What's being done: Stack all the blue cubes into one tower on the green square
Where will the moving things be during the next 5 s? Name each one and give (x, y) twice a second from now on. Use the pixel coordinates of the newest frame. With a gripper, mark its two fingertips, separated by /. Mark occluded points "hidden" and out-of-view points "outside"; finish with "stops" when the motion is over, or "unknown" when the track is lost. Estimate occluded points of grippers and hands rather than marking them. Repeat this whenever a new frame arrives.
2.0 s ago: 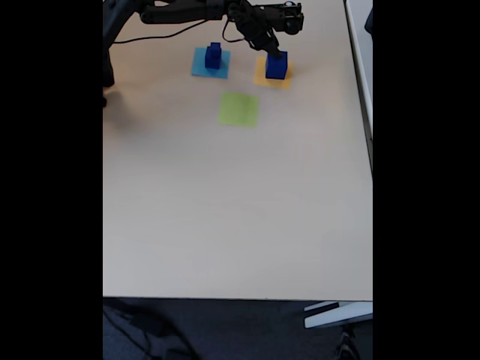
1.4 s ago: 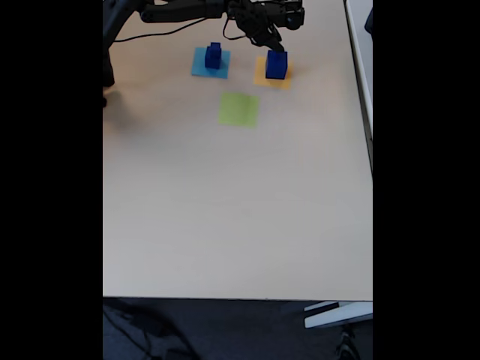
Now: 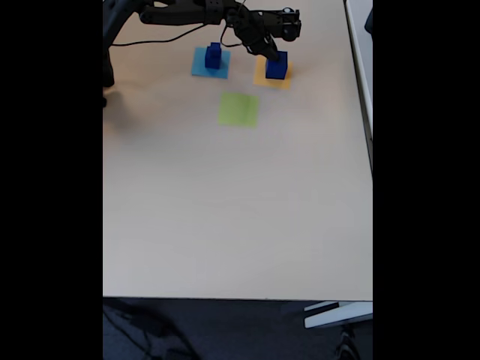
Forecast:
tiny blue cube: (277, 57) (277, 57) (275, 53) (260, 35) (241, 27) (232, 30) (225, 35) (221, 40) (218, 44) (217, 44) (220, 41)
gripper: (277, 53)/(278, 58) (277, 54)/(277, 56) (276, 51)/(277, 53) (262, 30)/(262, 32) (243, 27)/(243, 29) (231, 30)/(231, 32) (225, 35)/(225, 37) (221, 41)/(221, 43) (220, 44)/(220, 46) (219, 44)/(219, 46) (222, 42)/(222, 43)

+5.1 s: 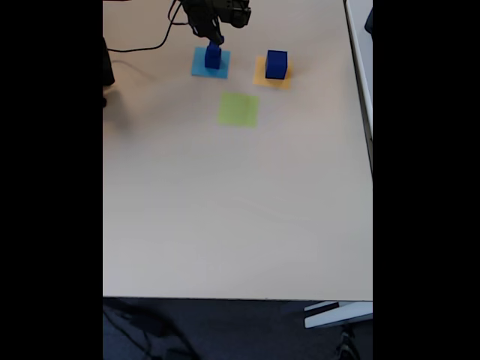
gripper: (222, 40)/(222, 42) (219, 40)/(219, 42) (219, 42)/(219, 44) (216, 43)/(216, 45) (215, 44)/(215, 46) (215, 43)/(215, 47) (227, 36)/(228, 44) (245, 32)/(247, 53) (247, 33)/(248, 71) (266, 41)/(272, 77) (266, 42)/(271, 79)

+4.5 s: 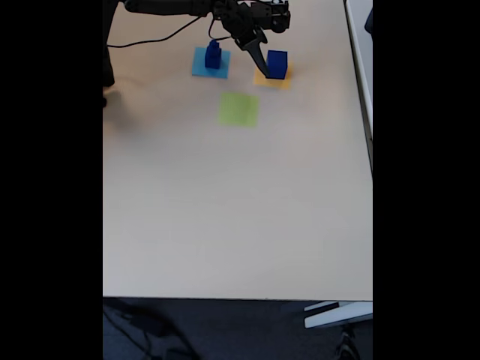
large blue cube: (277, 65) (277, 65) (277, 65) (277, 64) (277, 64) (277, 63) (278, 65) (278, 63) (266, 66) (252, 76) (243, 87)
gripper: (266, 41)/(272, 77) (266, 42)/(271, 79) (268, 45)/(272, 81) (271, 47)/(275, 78) (271, 51)/(274, 77) (273, 53)/(274, 69) (273, 53)/(274, 67) (274, 54)/(277, 68) (265, 58)/(267, 72) (244, 63)/(246, 77) (237, 80)/(237, 94)

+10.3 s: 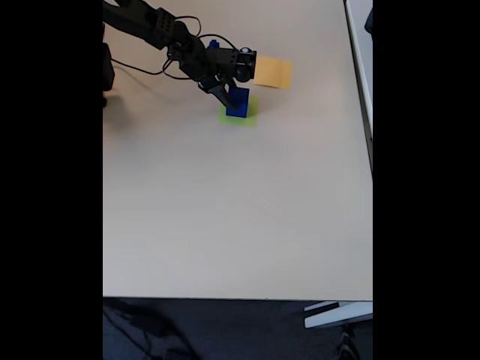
gripper: (237, 93)/(236, 108) (237, 95)/(236, 110) (239, 95)/(237, 110) (239, 92)/(237, 107) (239, 90)/(238, 105) (239, 90)/(238, 104) (239, 88)/(238, 109) (241, 86)/(241, 113) (257, 57)/(261, 76) (244, 24)/(246, 42) (231, 23)/(232, 41)

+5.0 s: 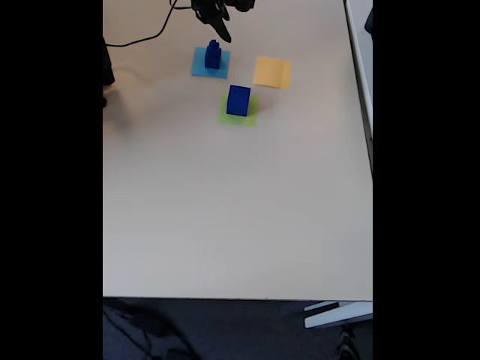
gripper: (231, 23)/(232, 41) (220, 29)/(221, 44) (219, 32)/(220, 47) (218, 33)/(219, 45) (219, 38)/(219, 50) (219, 37)/(220, 49) (219, 38)/(219, 47) (218, 38)/(218, 44) (217, 39)/(218, 44) (217, 41)/(218, 43) (224, 45)/(224, 47)

